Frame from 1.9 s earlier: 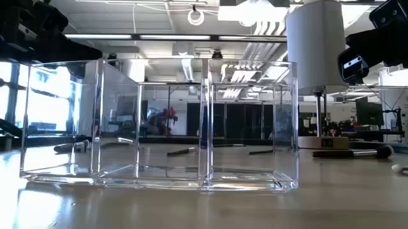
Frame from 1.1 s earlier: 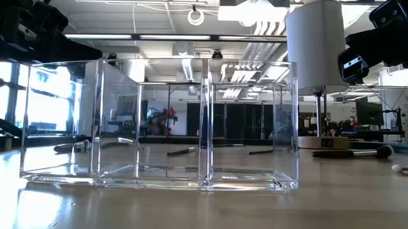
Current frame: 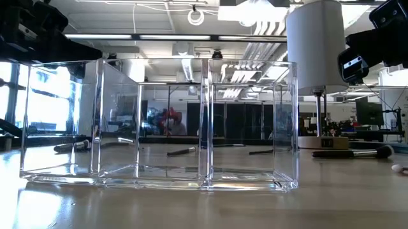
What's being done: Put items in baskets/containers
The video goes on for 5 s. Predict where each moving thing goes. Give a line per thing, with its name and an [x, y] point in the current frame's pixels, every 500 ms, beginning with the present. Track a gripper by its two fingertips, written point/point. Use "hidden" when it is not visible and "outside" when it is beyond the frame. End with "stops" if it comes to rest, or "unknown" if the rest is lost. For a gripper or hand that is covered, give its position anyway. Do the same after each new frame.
robot's left gripper: [100, 56]/[100, 56] [100, 56]/[100, 56] [100, 56]/[100, 56] [98, 55]/[98, 55] [113, 48]/[113, 48] [116, 76]/[116, 76] [123, 113]/[128, 111] [131, 119]/[139, 117] [123, 128]/[131, 128] [115, 135]/[123, 135] [113, 141]/[121, 142]

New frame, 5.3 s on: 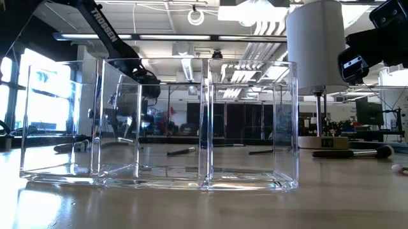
small angled black makeup brush: [122, 141] [122, 141] [122, 141] [122, 141] [122, 141] [122, 141] [122, 141] [122, 141] [122, 141] [122, 141] [149, 127]
robot's left gripper: [113, 141]/[121, 142] [112, 141]/[120, 142] [112, 141]/[120, 142] [114, 141]/[122, 141] [117, 141]/[125, 141] [116, 140]/[124, 140] [115, 139]/[123, 139] [114, 141]/[122, 141] [114, 141]/[122, 141] [121, 142]/[122, 142] [151, 132]/[151, 132]

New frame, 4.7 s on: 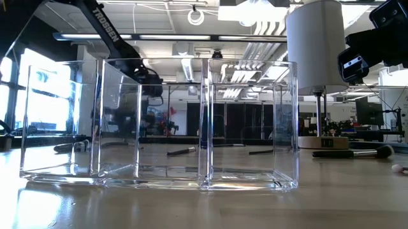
small angled black makeup brush: [124, 140] [166, 118] [213, 84] [254, 33] [191, 7] [134, 27] [123, 67] [111, 107] [109, 114] stops
robot's left gripper: [126, 143]/[126, 143] [172, 118]/[172, 118] [217, 66]/[217, 66] outside outside outside outside outside outside [162, 16]/[162, 16] [117, 70]/[117, 70]
robot's right gripper: [349, 41]/[349, 41] [349, 41]/[349, 41] [349, 41]/[349, 41] [349, 41]/[349, 41] [349, 41]/[349, 41] [349, 41]/[349, 41] [349, 41]/[349, 41] [349, 41]/[349, 41] [349, 41]/[349, 41] [349, 41]/[349, 41] [334, 46]/[334, 47]

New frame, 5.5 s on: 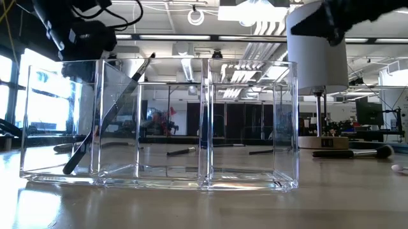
large fluffy Solve makeup brush: [353, 153] [353, 153] [353, 153] [349, 153] [342, 152] [340, 152] [331, 133] [308, 87] [285, 41] [258, 13] [244, 72]
robot's left gripper: [104, 88]/[104, 88] [109, 79]/[109, 79] [108, 78]/[108, 78] [106, 79]/[106, 79] [106, 79]/[106, 79] [106, 79]/[106, 79] [107, 79]/[107, 79] [107, 78]/[107, 78] [116, 71]/[116, 71] [121, 68]/[121, 68] [120, 68]/[120, 68]
robot's right gripper: [288, 33]/[288, 33] [298, 84]/[299, 84] [372, 128]/[388, 126] [368, 149]/[387, 147] [340, 147]/[355, 147] [331, 136]/[344, 136] [330, 151]/[343, 150] [324, 151]/[325, 151] [281, 44]/[281, 45] outside outside

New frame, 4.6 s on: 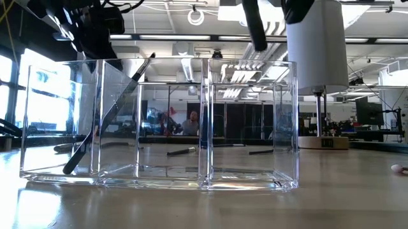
large fluffy Solve makeup brush: [252, 13] [242, 87] [231, 99] stops
slim tapered black makeup brush: [126, 146] [126, 146] [126, 146] [126, 146] [126, 146] [126, 146] [126, 146] [126, 146] [126, 146] [128, 146] [148, 118]
robot's left gripper: [120, 68]/[120, 68] [120, 68]/[120, 68] [120, 68]/[120, 68] [136, 73]/[136, 73] [143, 109]/[146, 106] [138, 127]/[141, 127] [138, 139]/[140, 140] [145, 141]/[147, 142] [142, 150]/[143, 151] [141, 151]/[141, 151] [151, 128]/[151, 128]
robot's right gripper: outside outside outside/[255, 2] [330, 101]/[330, 102] [337, 116]/[338, 116] [326, 117]/[326, 118] [313, 114]/[313, 114] [304, 110]/[304, 111] [303, 110]/[303, 110] [298, 108]/[299, 108] [310, 110]/[310, 110]

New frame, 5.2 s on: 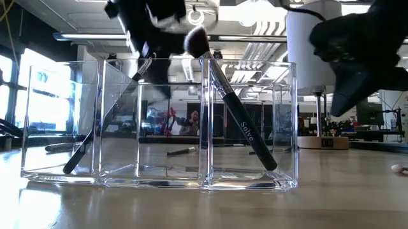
slim tapered black makeup brush: [161, 99] [177, 18] [175, 26] [175, 38] [178, 57] [181, 75] [183, 87] stops
robot's left gripper: [169, 99]/[169, 99] outside outside outside [207, 1]/[207, 1] [206, 8]/outside [165, 41]/[165, 40] [124, 89]/[124, 89] [114, 95]/[114, 95] stops
robot's right gripper: [337, 115]/[337, 115] [390, 137]/[390, 137] [388, 135]/[388, 135] [392, 132]/[392, 132] [394, 131]/[394, 131] [383, 128]/[383, 128] [350, 108]/[350, 108] [263, 69]/[263, 69] [279, 112]/[282, 112] [288, 137]/[304, 140] [293, 152]/[305, 155]

